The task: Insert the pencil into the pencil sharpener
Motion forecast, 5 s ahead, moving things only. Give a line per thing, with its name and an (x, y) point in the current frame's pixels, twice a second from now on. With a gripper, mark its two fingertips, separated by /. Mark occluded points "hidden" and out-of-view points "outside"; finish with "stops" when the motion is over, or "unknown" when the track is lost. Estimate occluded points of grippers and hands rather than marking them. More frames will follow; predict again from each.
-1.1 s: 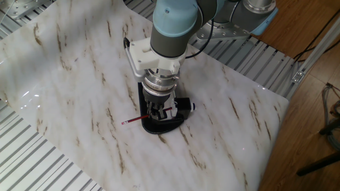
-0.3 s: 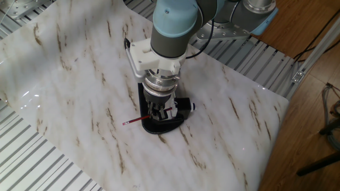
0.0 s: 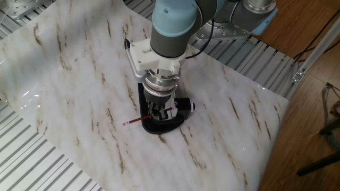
red pencil: (149, 116) (150, 115) (150, 114) (151, 114) (151, 115) (151, 114) (151, 114) (152, 111) stops
gripper: (154, 115)/(154, 115) (155, 115)/(155, 114) (155, 112)/(155, 111) (158, 110)/(158, 110) (160, 112)/(160, 112) (160, 111)/(160, 111) (162, 112)/(160, 109) (164, 114)/(161, 107) (165, 112)/(160, 105) (162, 109)/(158, 103) (152, 98)/(152, 98)

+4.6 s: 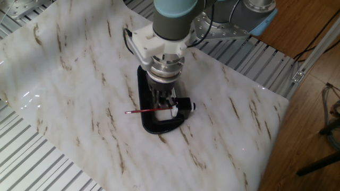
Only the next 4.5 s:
gripper: (161, 107)/(157, 102) (149, 98)/(149, 98) (147, 113)/(146, 112) (151, 122)/(151, 122) (158, 119)/(158, 119) (154, 129)/(154, 129) (157, 126)/(157, 126) (161, 105)/(161, 105) (159, 99)/(159, 99) (156, 99)/(156, 99)

